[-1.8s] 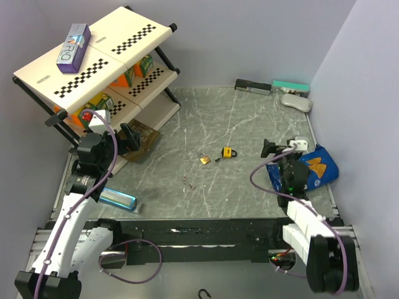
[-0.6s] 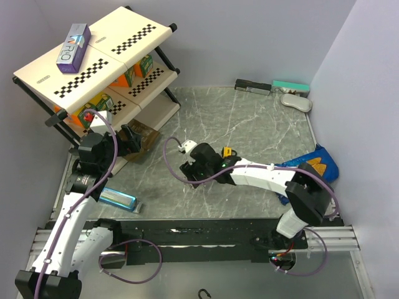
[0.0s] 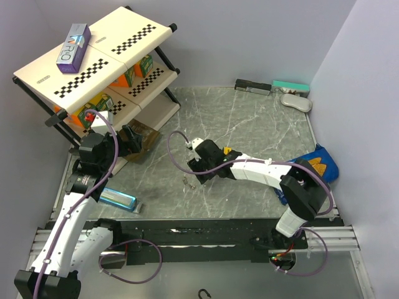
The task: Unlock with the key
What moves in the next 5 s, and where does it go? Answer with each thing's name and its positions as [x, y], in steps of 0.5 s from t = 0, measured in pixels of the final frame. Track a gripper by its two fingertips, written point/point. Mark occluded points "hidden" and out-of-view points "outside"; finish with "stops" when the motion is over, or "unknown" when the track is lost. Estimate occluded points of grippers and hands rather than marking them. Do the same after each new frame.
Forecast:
small silver key: [191, 186] hidden hidden hidden hidden hidden [207, 167] [209, 165] [209, 163] hidden hidden
robot's left gripper: [119, 138]/[141, 135] [119, 138]/[141, 135] [119, 138]/[141, 135] [119, 138]/[141, 135] [120, 138]/[142, 135] [143, 136]/[160, 140] [189, 132]/[198, 141] [201, 148]/[205, 153] [205, 155]/[211, 155] [206, 160]/[212, 159] [204, 162]/[210, 161]
robot's right gripper: [198, 179]/[207, 171] [192, 184]/[199, 177] [190, 189]/[196, 183] [190, 188]/[195, 183] [190, 185]/[190, 185] [195, 184]/[195, 184] [212, 164]/[212, 164] [209, 168]/[209, 168] [211, 163]/[211, 163] stops

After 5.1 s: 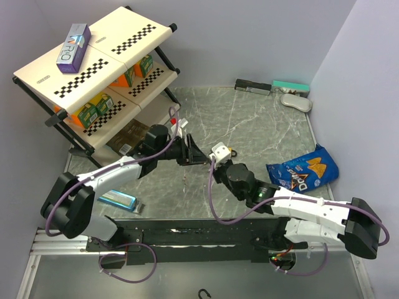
robot's left gripper: [204, 162]/[210, 160] [205, 159]/[209, 157] [206, 159]/[207, 158] [207, 158]/[207, 158] [198, 151]/[198, 151] [202, 149]/[202, 149] [207, 157]/[207, 157] [208, 159]/[208, 159] [209, 158]/[209, 160] [205, 151]/[210, 158] [197, 147]/[206, 150]
robot's right gripper: [210, 161]/[210, 161] [202, 162]/[202, 162] [202, 162]/[202, 162] [203, 161]/[203, 161] [199, 160]/[211, 152] [205, 164]/[212, 155] [204, 165]/[206, 159] [203, 163]/[204, 160] stops

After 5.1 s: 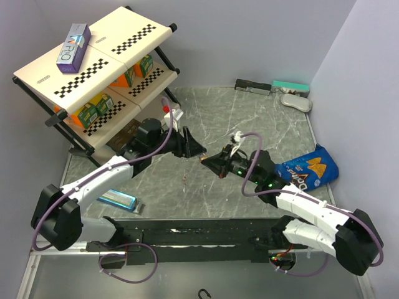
small silver key: [201, 159] hidden hidden [198, 176] [198, 176] [198, 176] [198, 176] [198, 176] hidden [189, 168] [194, 157]
robot's left gripper: [197, 148]/[206, 150] [194, 151]/[202, 151] [197, 153]/[201, 153] [200, 154]/[200, 154] [173, 145]/[190, 144] [168, 142]/[185, 142] [168, 142]/[185, 143] [169, 142]/[185, 144] [169, 142]/[186, 144] [169, 142]/[186, 144] [179, 138]/[188, 151]
robot's right gripper: [202, 161]/[202, 161] [198, 156]/[198, 156] [199, 156]/[199, 156] [198, 157]/[198, 157] [202, 162]/[210, 157] [195, 171]/[203, 170] [196, 173]/[201, 173] [194, 170]/[198, 170] [195, 172]/[198, 172] [194, 170]/[194, 170] [195, 150]/[195, 150]

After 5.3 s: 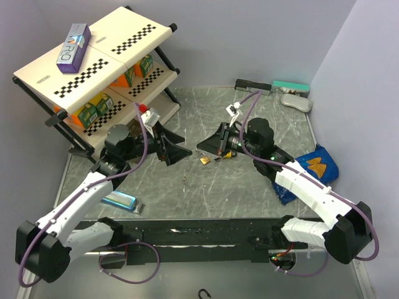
small silver key: [196, 149] [198, 152] [201, 152] [203, 153] [203, 154] [203, 155] hidden hidden hidden [201, 163] [205, 159]
robot's left gripper: [184, 139]/[192, 151] [198, 151]/[202, 159] [202, 153]/[204, 160] [205, 159]/[205, 161] [203, 159]/[203, 160] [200, 164]/[200, 164] [197, 165]/[197, 165] [197, 166]/[197, 166] [197, 167]/[197, 167] [189, 154]/[202, 170] [191, 151]/[200, 156]
robot's right gripper: [198, 145]/[198, 145] [198, 149]/[198, 149] [201, 148]/[201, 148] [201, 148]/[201, 148] [204, 151]/[205, 151] [205, 153]/[207, 153] [198, 163]/[200, 163] [197, 163]/[199, 163] [198, 163]/[198, 163] [202, 164]/[202, 164] [209, 159]/[209, 159]

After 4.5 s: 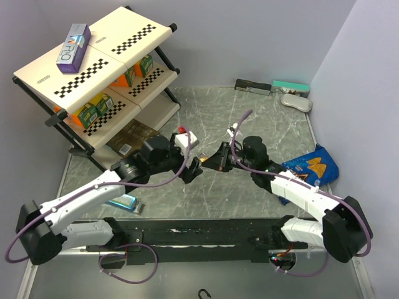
small silver key: [201, 163] [205, 159] [209, 157] [209, 158] [205, 161] hidden hidden hidden hidden [191, 153] [186, 149]
robot's left gripper: [189, 154]/[202, 170] [191, 151]/[200, 156] [197, 154]/[205, 155] [202, 163]/[210, 155] [202, 167]/[208, 155] [202, 169]/[205, 163] [199, 169]/[201, 166] [198, 169]/[199, 168] [195, 163]/[195, 163] [189, 148]/[189, 148] [184, 144]/[184, 144]
robot's right gripper: [202, 163]/[202, 163] [209, 159]/[209, 159] [211, 156]/[211, 156] [209, 161]/[209, 161] [206, 162]/[206, 162] [198, 166]/[198, 166] [195, 169]/[195, 169] [192, 171]/[192, 171] [189, 176]/[192, 170] [190, 173]/[202, 159] [200, 159]/[216, 142]

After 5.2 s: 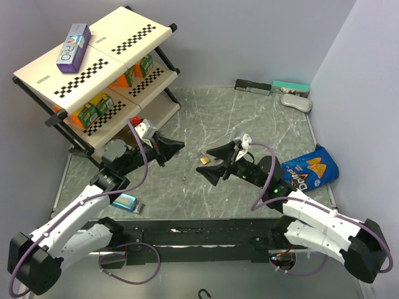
small silver key: [184, 148] [190, 157] [190, 162] hidden hidden hidden [206, 150] [226, 144] [235, 147] [243, 149] [243, 151]
robot's left gripper: [184, 143]/[184, 143] [191, 153]/[191, 153] [194, 158]/[194, 158] [195, 158]/[195, 158] [195, 158]/[195, 158] [195, 154]/[196, 160] [186, 140]/[195, 150] [188, 164]/[203, 161] [195, 165]/[210, 160] [200, 157]/[215, 153] [196, 154]/[212, 152]
robot's right gripper: [196, 168]/[206, 152] [193, 172]/[196, 161] [190, 163]/[191, 158] [188, 164]/[188, 162] [187, 165]/[187, 164] [187, 163]/[187, 163] [205, 152]/[205, 152] [233, 145]/[233, 145] [242, 151]/[242, 151] stops

